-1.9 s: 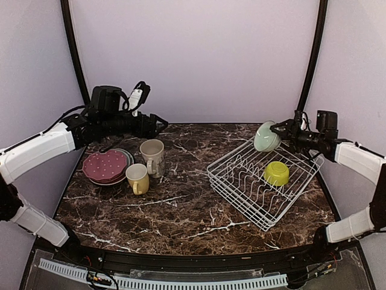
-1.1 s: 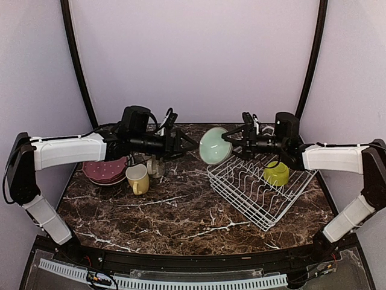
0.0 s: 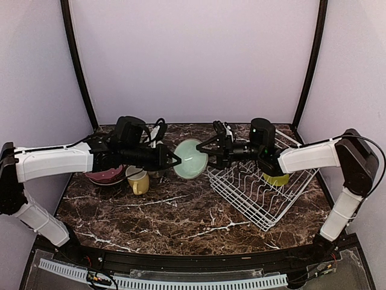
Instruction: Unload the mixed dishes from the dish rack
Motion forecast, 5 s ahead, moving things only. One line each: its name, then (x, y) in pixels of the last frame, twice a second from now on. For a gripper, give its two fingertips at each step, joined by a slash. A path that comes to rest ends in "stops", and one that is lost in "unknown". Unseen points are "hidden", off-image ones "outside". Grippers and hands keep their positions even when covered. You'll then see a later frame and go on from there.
pale mint green bowl: (191, 159) (172, 179) (148, 202) (130, 216) (127, 213) stops
robot's left gripper: (178, 161)/(179, 161) (163, 177)/(164, 177) (130, 207)/(132, 206) (111, 218)/(113, 217) (110, 217)/(117, 215) (101, 208)/(117, 203) (89, 165)/(106, 160) (128, 113)/(147, 112) (148, 120)/(165, 124) (150, 121)/(166, 125) (151, 121)/(167, 125)
robot's right gripper: (197, 149)/(199, 160) (201, 148)/(203, 159) (212, 145)/(218, 153) (214, 145)/(221, 153) (215, 146)/(223, 153) (223, 145)/(234, 151) (238, 145)/(254, 148) (252, 146)/(273, 148) (264, 159)/(285, 161) (267, 166)/(284, 167) (264, 155)/(284, 158)

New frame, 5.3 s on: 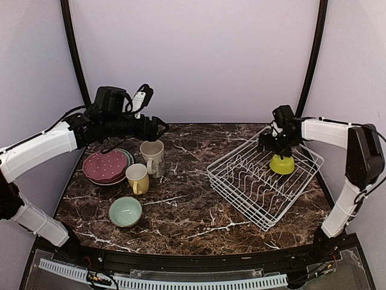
lime green bowl: (282, 163) (284, 165) (282, 162) (280, 158) (280, 158) (275, 155) (268, 150) stops
robot's left gripper: (153, 124)/(169, 128) (155, 127)/(171, 131) (155, 127)/(171, 131) (157, 130)/(172, 133) stops
robot's right gripper: (258, 149)/(279, 153) (278, 145)/(295, 158) (280, 153)/(292, 171) (278, 149)/(289, 167) (283, 149)/(293, 167) (279, 144)/(289, 162) (270, 137)/(279, 154) (271, 138)/(279, 155) (271, 138)/(279, 156) (271, 140)/(280, 159) (269, 140)/(278, 158)

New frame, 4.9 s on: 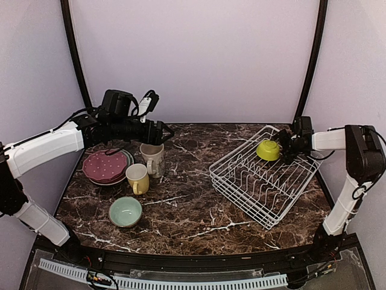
lime green bowl: (268, 150) (268, 150) (268, 150) (268, 150) (267, 149) (266, 148) (265, 146) (265, 143) (265, 140) (269, 145) (271, 139)
robot's right gripper: (271, 140)/(280, 158) (269, 141)/(284, 155) (263, 145)/(281, 137) (267, 151)/(275, 136) (264, 156)/(270, 138) (262, 160)/(267, 140) (263, 156)/(268, 140) (263, 152)/(268, 140) (262, 146)/(270, 135) (261, 145)/(272, 140) (274, 137)/(281, 142)

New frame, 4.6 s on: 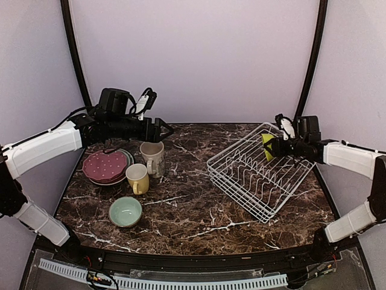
lime green bowl: (270, 147) (271, 136) (242, 128) (207, 133) (193, 137) (179, 144) (165, 153) (150, 162) (134, 185) (123, 205) (124, 209)
robot's left gripper: (158, 130)/(173, 131) (159, 130)/(173, 131) (174, 138)/(184, 137) (183, 149)/(191, 145) (183, 147)/(188, 145) (183, 147)/(184, 147) (180, 149)/(181, 149) (156, 159)/(157, 158) (115, 195)/(116, 195) (111, 210)/(113, 210) (99, 206)/(116, 203)
robot's right gripper: (265, 145)/(276, 143) (274, 132)/(280, 137) (251, 125)/(253, 130) (214, 130)/(215, 135) (203, 133)/(204, 138) (198, 138)/(199, 142) (208, 134)/(211, 140) (231, 125)/(247, 130) (241, 125)/(257, 125) (249, 128)/(264, 125) (253, 128)/(271, 126)

